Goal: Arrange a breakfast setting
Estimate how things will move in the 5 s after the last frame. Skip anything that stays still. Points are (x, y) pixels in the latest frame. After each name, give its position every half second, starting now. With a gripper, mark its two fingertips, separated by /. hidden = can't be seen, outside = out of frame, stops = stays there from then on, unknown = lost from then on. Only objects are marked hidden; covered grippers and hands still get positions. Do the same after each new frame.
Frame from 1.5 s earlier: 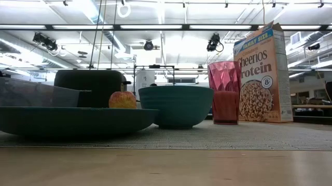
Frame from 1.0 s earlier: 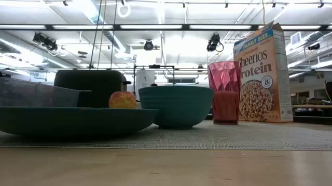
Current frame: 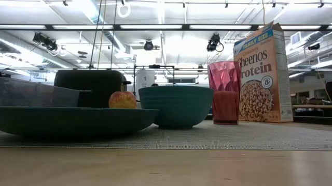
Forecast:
metal spoon: hidden hidden hidden hidden (294, 37) (297, 73) (300, 90) (278, 117) (275, 129) (274, 131) (272, 131)
robot's right gripper: outside outside outside outside (297, 3)/(297, 4) (270, 68)/(270, 69) (276, 64)/(276, 65) (264, 105)/(264, 108) (268, 100)/(267, 108) (298, 101)/(288, 107) (284, 126)/(276, 128)

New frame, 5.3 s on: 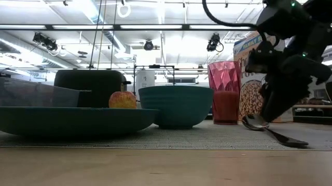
robot's left gripper: outside outside outside outside outside outside outside (112, 15)/(112, 14) (90, 23)/(89, 22) (85, 47)/(84, 46) (86, 51)/(85, 51)
robot's right gripper: (265, 121)/(261, 122) (275, 113)/(268, 119) (253, 117)/(251, 119) (238, 115)/(237, 116) (234, 112)/(233, 113) outside/(232, 4) outside (234, 3)/(233, 6) (258, 13)/(256, 16) (260, 45)/(258, 48) (259, 45)/(257, 48)

